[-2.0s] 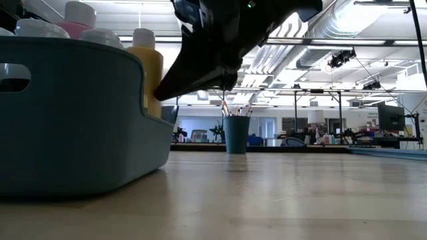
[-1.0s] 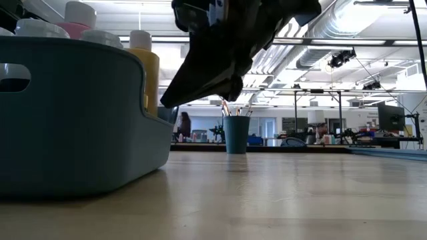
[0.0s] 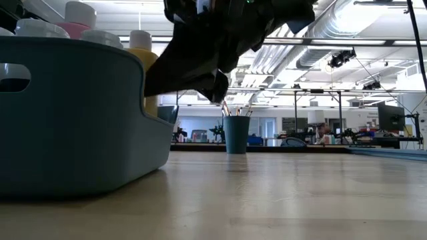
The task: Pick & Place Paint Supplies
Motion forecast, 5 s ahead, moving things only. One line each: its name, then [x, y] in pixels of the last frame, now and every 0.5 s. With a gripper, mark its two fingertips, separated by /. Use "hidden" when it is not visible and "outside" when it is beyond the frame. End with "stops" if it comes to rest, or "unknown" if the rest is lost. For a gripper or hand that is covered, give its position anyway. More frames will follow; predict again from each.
robot's right gripper: [143, 87]/[143, 87] [130, 102]/[130, 102] [135, 110]/[135, 110] [137, 110]/[137, 110] [145, 116]/[145, 116] [205, 63]/[205, 63] [316, 26]/[316, 26] outside outside outside outside

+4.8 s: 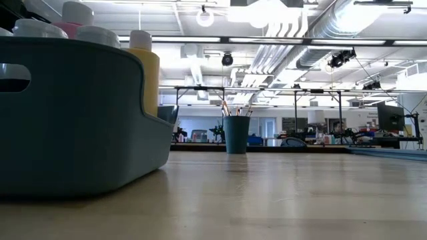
robot's right gripper: outside outside outside outside outside outside outside outside outside outside [362, 27]/[359, 56]

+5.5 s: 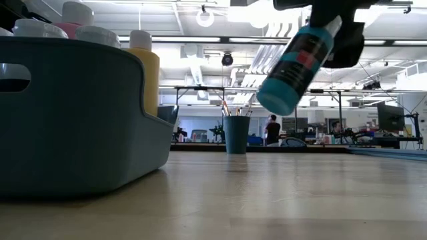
turquoise paint bottle: [299, 64] [285, 78] [271, 91] [256, 98] [274, 128] [272, 127] [270, 128] [272, 127] [266, 127] stops
robot's right gripper: [316, 29]/[314, 55] [289, 16]/[288, 43] [293, 54]/[294, 75] [269, 70]/[269, 83] [277, 95]/[275, 103] [274, 90]/[271, 102] [271, 83]/[268, 97] [273, 79]/[270, 95] [267, 72]/[264, 90] [267, 72]/[263, 90] [270, 64]/[263, 97]

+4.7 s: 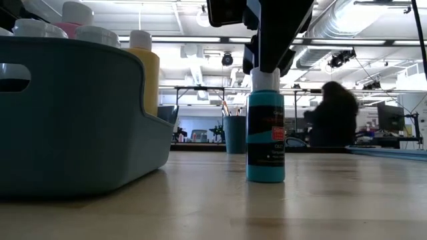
yellow paint bottle: [139, 98] [139, 98] [139, 98] [139, 98] [139, 98] [139, 98] [139, 98] [144, 98] [158, 98] [168, 98] [170, 98]
teal plastic basket: [73, 117] [73, 117] [73, 117] [73, 117] [73, 117] [73, 117] [73, 117] [80, 116] [90, 115] [96, 115] [99, 115]
robot's left gripper: [26, 27]/[26, 27] [26, 27]/[26, 27] [26, 28]/[26, 28] [26, 29]/[26, 29] [19, 67]/[19, 67] [18, 123]/[18, 123] [17, 142]/[17, 142] [33, 137]/[33, 137] [58, 155]/[58, 155] [69, 150]/[69, 150] [69, 142]/[69, 142]
robot's right gripper: [268, 70]/[263, 92] [289, 48]/[279, 90] [284, 4]/[272, 51] [280, 16]/[268, 32] [323, 62]/[316, 66] [320, 39]/[317, 41] [304, 35]/[302, 37] stops

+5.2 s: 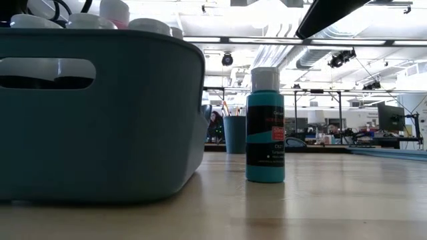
robot's left gripper: [69, 142]/[69, 142] [73, 132]/[73, 132] [61, 166]/[61, 166] [87, 89]/[87, 89] [96, 42]/[96, 42] [104, 44]/[104, 44] [106, 44]/[106, 44] [105, 46]/[105, 46] stops
robot's right gripper: [305, 35]/[302, 37] [304, 35]/[302, 37] [323, 53]/[320, 54] [327, 46]/[325, 47] [317, 20]/[315, 24] [312, 75]/[311, 77] [308, 88]/[298, 97] [307, 84]/[286, 95] [295, 91]/[271, 103] [292, 76]/[264, 93] [286, 74]/[258, 91]

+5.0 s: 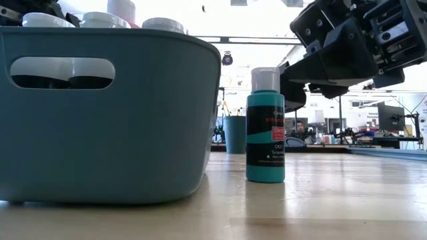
turquoise paint bottle: [266, 127] [266, 127] [262, 127] [258, 127] [256, 127] [256, 127] [256, 127] [254, 110] [235, 60] [221, 52] [218, 46]
robot's left gripper: [104, 49]/[104, 49] [104, 49]/[104, 49] [103, 51]/[103, 51] [103, 54]/[103, 54] [102, 56]/[102, 56] [102, 56]/[102, 56] [100, 60]/[100, 60] stops
robot's right gripper: [286, 74]/[258, 91] [285, 73]/[257, 89] [274, 89]/[246, 104] [263, 83]/[236, 101] [260, 87]/[231, 105] [256, 82]/[231, 99] [251, 84]/[233, 96] [251, 79]/[234, 91] [232, 20]/[222, 35] [218, 12]/[210, 27] [211, 12]/[203, 28]

